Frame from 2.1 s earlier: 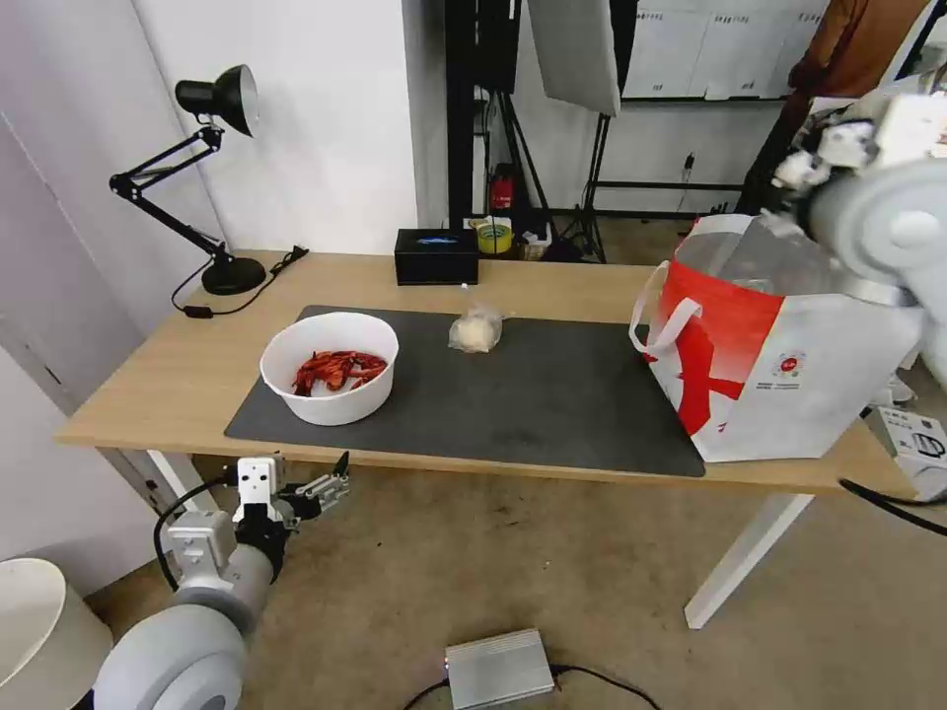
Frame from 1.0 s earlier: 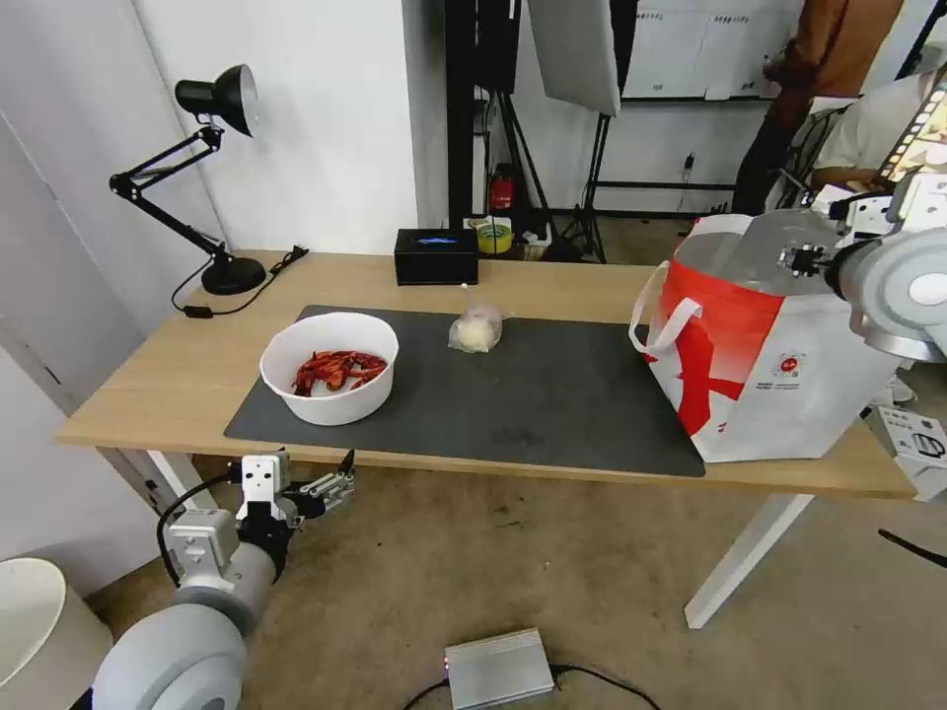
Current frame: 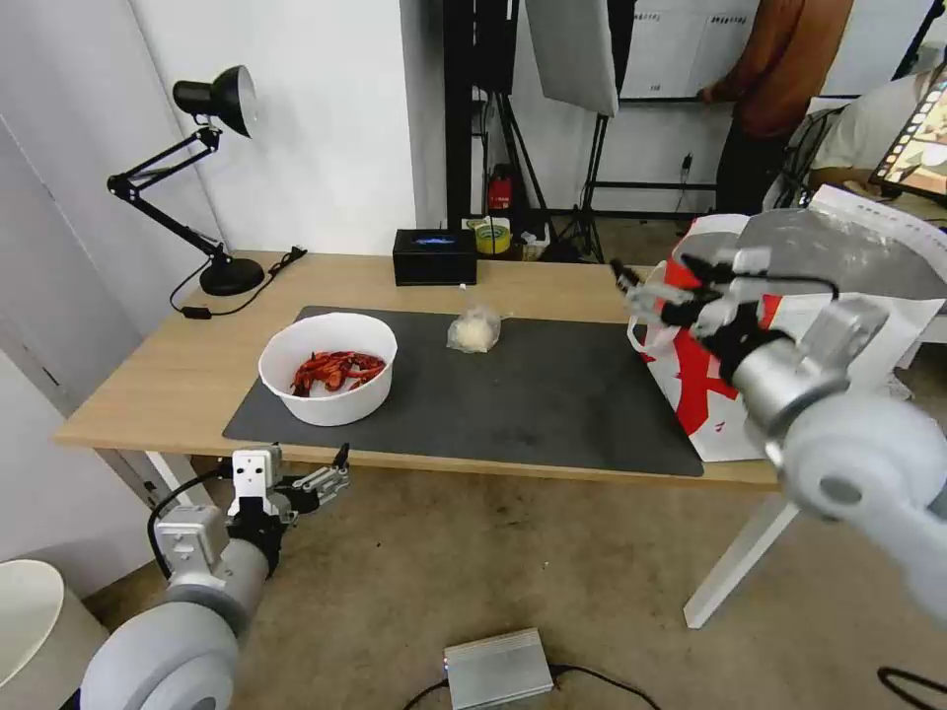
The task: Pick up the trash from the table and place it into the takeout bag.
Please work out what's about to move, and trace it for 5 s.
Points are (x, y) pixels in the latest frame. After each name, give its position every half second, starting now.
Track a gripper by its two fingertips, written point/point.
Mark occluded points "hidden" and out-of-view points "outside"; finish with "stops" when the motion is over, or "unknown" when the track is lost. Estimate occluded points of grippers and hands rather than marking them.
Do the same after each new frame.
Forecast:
robot's left gripper: (275, 448)/(349, 447) (262, 446)/(337, 443) (257, 446)/(331, 442) (251, 454)/(326, 450) (253, 470)/(327, 466) (275, 462)/(346, 462) (270, 463)/(341, 462) stops
robot's right gripper: (687, 254)/(617, 259) (659, 381)/(592, 396) (676, 455)/(607, 470) (676, 471)/(608, 486) (665, 461)/(598, 475) (645, 367)/(586, 376) (575, 322)/(522, 329) (527, 306)/(475, 315) (510, 298)/(461, 305) (500, 312)/(452, 321) (505, 329)/(457, 338)

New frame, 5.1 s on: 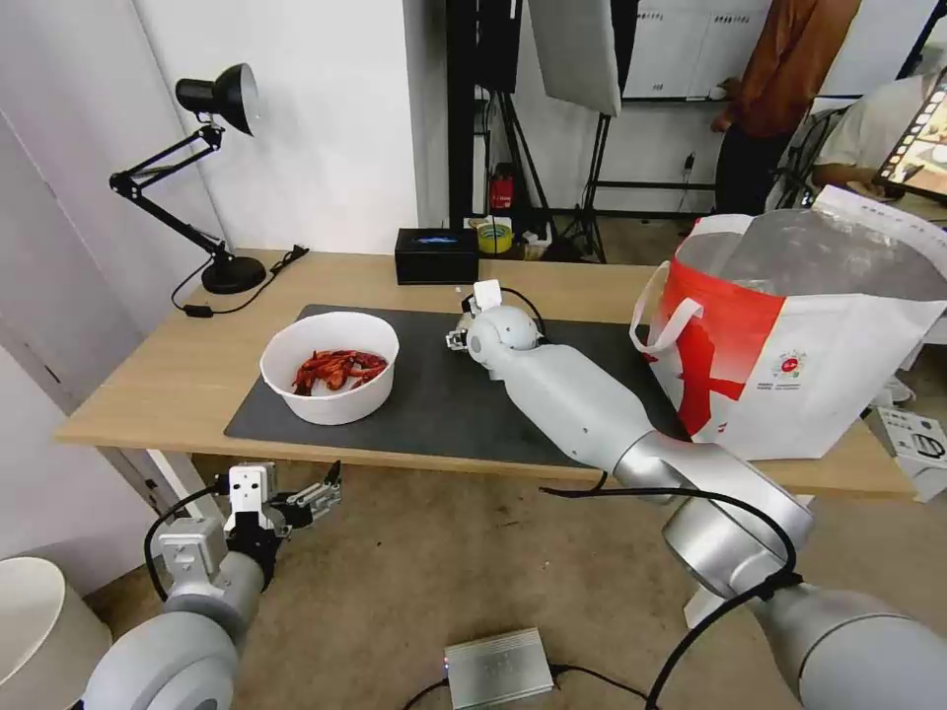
bun wrapped in clear plastic: (475, 330) hidden hidden hidden (681, 219) (799, 216) (833, 240) (827, 253) hidden hidden hidden
robot's right gripper: (504, 329)/(456, 338) (496, 330)/(470, 334) (493, 306)/(489, 306) (540, 276)/(537, 276) (647, 233)/(643, 233) (790, 218)/(786, 218) (831, 244)/(828, 244) (848, 259)/(806, 257) (875, 257)/(786, 252) (804, 169)/(727, 163) (680, 239)/(612, 256)

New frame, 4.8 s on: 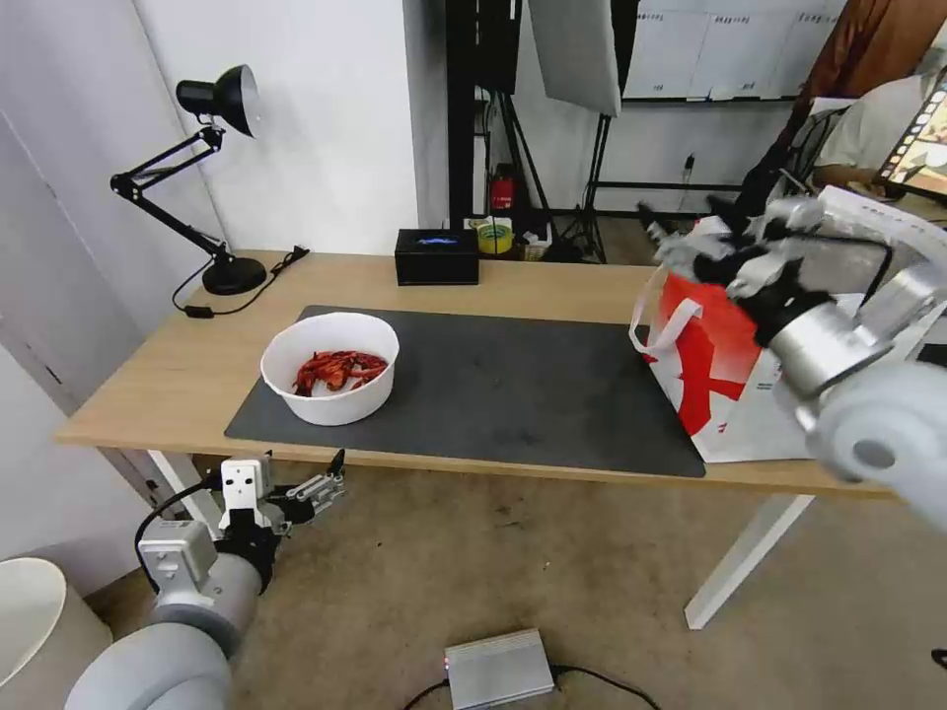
robot's left gripper: (268, 456)/(344, 453) (256, 466)/(332, 459) (252, 469)/(328, 461) (251, 470)/(327, 462) (250, 471)/(327, 463) (222, 433)/(295, 415) (214, 372)/(279, 349) (236, 372)/(298, 355) (243, 384)/(303, 368) (253, 381)/(288, 371) (267, 379)/(272, 378)
robot's right gripper: (713, 198)/(645, 206) (651, 347)/(587, 365) (686, 473)/(617, 484) (693, 482)/(623, 490) stops

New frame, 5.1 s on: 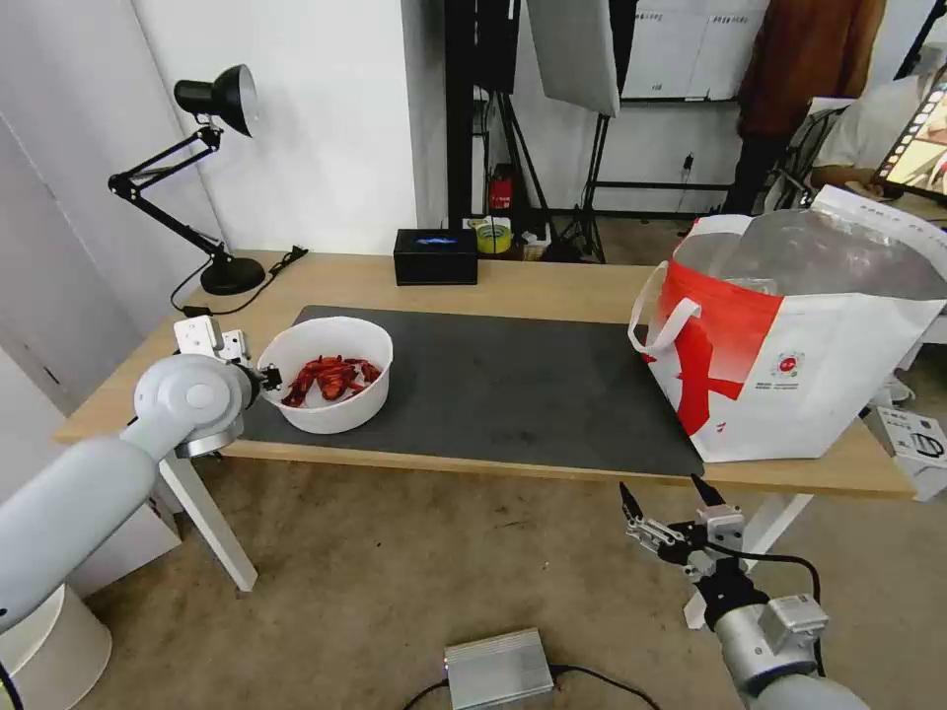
white bowl of red crayfish shells: (326, 374) (342, 352) (389, 326) (461, 274) (548, 225) (616, 183) (682, 172) (721, 177) (731, 194) (732, 217) (731, 233)
robot's left gripper: (269, 378)/(269, 378) (275, 346)/(275, 346) (307, 307)/(308, 306) (385, 249)/(386, 249) (474, 194)/(475, 194) (533, 154)/(533, 154) (599, 135)/(600, 135) (641, 141)/(641, 141) (658, 153)/(658, 153) (666, 167)/(666, 167) (674, 189)/(674, 189)

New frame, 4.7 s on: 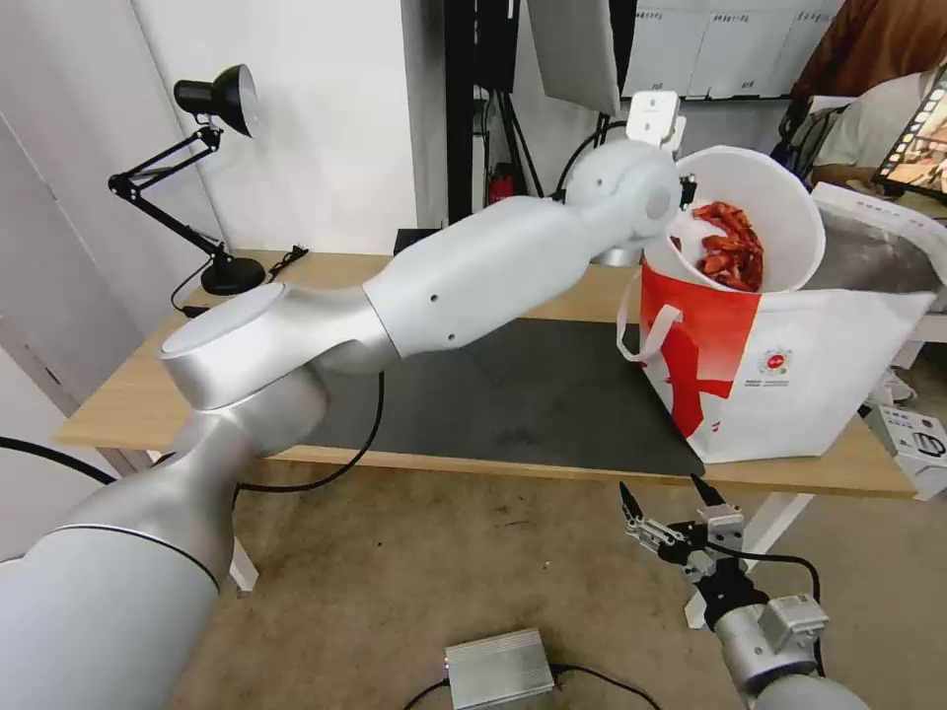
white bowl of red crayfish shells: (732, 226) (726, 244) (707, 278) hidden hidden hidden hidden hidden hidden hidden hidden
robot's left gripper: (669, 183)/(669, 183) (683, 188)/(684, 188) (673, 174)/(715, 179) (640, 174)/(720, 181) (524, 220)/(594, 225) (374, 296)/(439, 295) (287, 372)/(355, 367) (247, 433)/(316, 421) (244, 458)/(314, 448) (247, 473)/(316, 465) (247, 472)/(316, 464)

